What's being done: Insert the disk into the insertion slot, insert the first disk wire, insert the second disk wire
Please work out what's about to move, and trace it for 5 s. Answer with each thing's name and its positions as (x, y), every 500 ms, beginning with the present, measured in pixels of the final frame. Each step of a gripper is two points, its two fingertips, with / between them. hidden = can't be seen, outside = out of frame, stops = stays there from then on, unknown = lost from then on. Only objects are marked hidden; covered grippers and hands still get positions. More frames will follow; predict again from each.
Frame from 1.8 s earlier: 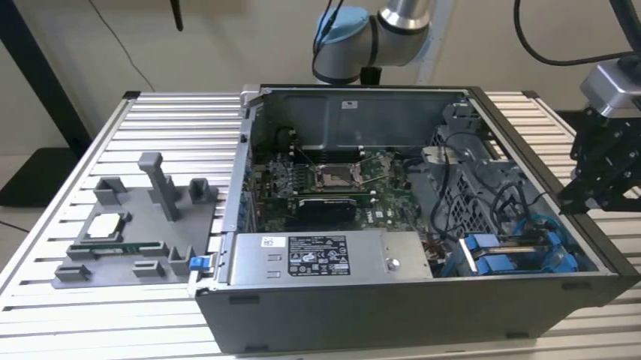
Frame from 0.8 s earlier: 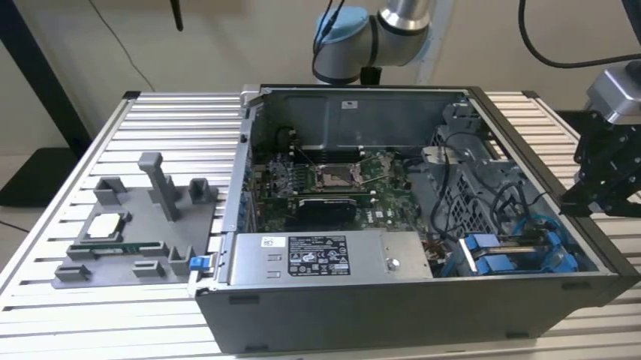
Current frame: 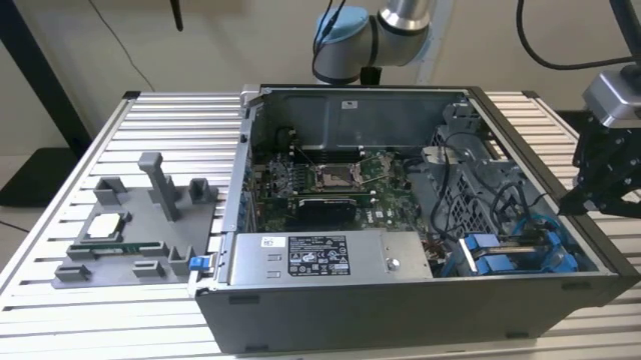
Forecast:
black disk power cable: (509, 205) (509, 204) (507, 202) (504, 201) (498, 201) (496, 202) stops
gripper: (570, 207)/(570, 207) (569, 205)/(569, 205) (565, 198)/(565, 198) (550, 195)/(550, 195) (535, 194)/(535, 194) (527, 195)/(527, 195) (519, 197)/(519, 197) (520, 199)/(520, 199) (520, 202)/(520, 202) (520, 207)/(520, 207) (520, 214)/(520, 214)

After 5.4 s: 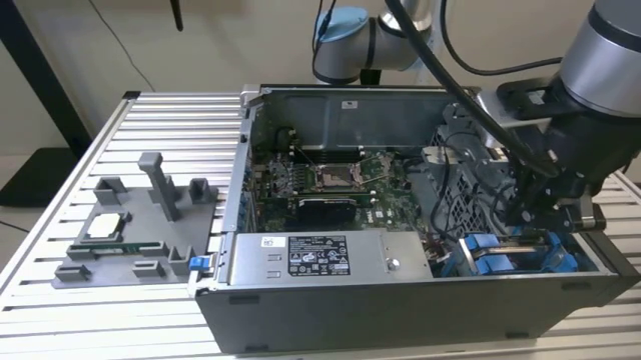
gripper: (517, 218)/(517, 218) (514, 223)/(514, 223) (516, 225)/(516, 225) (519, 226)/(519, 226) (521, 227)/(521, 227) (521, 229)/(521, 229) (521, 229)/(521, 229) (520, 232)/(520, 232) (510, 196)/(540, 261) (516, 186)/(548, 252) (524, 174)/(558, 241)

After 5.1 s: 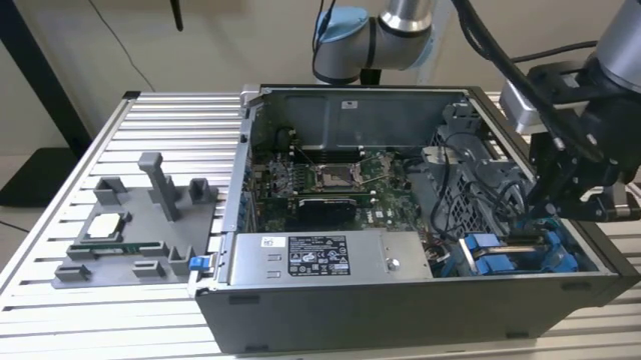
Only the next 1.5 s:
gripper: (526, 172)/(560, 238) (529, 164)/(565, 231) (527, 162)/(562, 229) (536, 151)/(574, 219)

